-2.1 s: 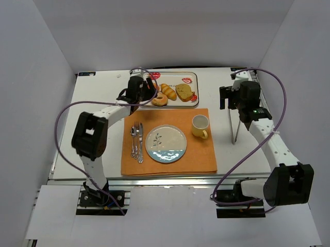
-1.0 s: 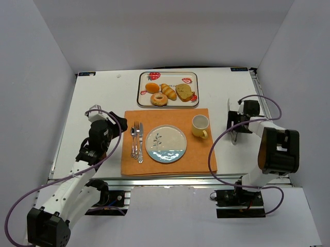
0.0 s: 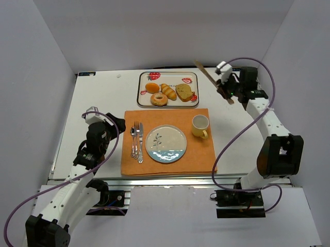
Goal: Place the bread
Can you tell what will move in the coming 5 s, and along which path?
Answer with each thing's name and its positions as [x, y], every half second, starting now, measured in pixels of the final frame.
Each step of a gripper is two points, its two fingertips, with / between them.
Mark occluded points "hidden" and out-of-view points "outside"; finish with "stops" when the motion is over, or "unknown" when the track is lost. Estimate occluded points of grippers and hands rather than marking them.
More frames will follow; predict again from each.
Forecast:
metal tongs: [214, 82] [186, 82] [169, 84] [169, 86] [169, 86] [169, 88] [170, 88] [174, 104] [181, 138] [181, 139] [179, 126]
small oval orange bun: [152, 87] [152, 87] [152, 87] [152, 87] [152, 87] [152, 87] [151, 87] [153, 104] [160, 141] [161, 144] [161, 144]
robot's right gripper: [217, 91]/[220, 89] [182, 88]/[184, 84] [175, 88]/[177, 83] [174, 91]/[176, 84] [174, 92]/[177, 85] [174, 92]/[176, 87] [176, 91]/[177, 89] [181, 101]/[182, 98] [195, 142]/[195, 139] [194, 143]/[195, 135] [191, 131]/[192, 125]

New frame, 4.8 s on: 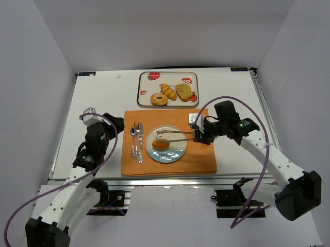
metal tongs: [180, 136] [175, 102] [174, 99] [174, 100] [174, 101] [174, 100] [177, 119] [184, 139] [184, 138] [183, 137] [182, 135]
small oval orange bun: [161, 144] [161, 144] [161, 144] [161, 144] [161, 144] [161, 144] [161, 144] [161, 144] [161, 144] [161, 141] [162, 136]
bagel: [159, 99] [159, 99] [159, 99] [159, 99] [158, 99] [158, 99] [151, 116] [161, 138] [162, 137] [165, 130] [168, 125]
robot's right gripper: [193, 140]/[194, 133] [182, 106]/[184, 101] [180, 102]/[182, 97] [181, 103]/[183, 97] [182, 104]/[183, 100] [181, 103]/[182, 100] [188, 119]/[188, 116] [195, 141]/[196, 138] [196, 142]/[197, 137] stops

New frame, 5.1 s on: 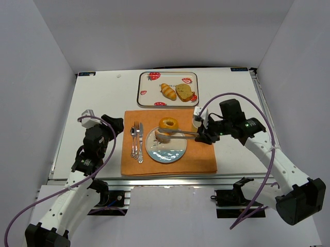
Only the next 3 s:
metal tongs: [182, 135] [192, 122] [193, 127] [194, 133] [195, 123] [226, 108] [228, 122]
bagel: [169, 125] [169, 125] [169, 125] [170, 130] [172, 132] stops
robot's right gripper: [195, 139]/[196, 134] [197, 125]/[198, 123] [199, 131]/[200, 128] [201, 136]/[201, 133] [201, 126]/[202, 123] [228, 112]/[231, 112] [226, 131]/[239, 130]

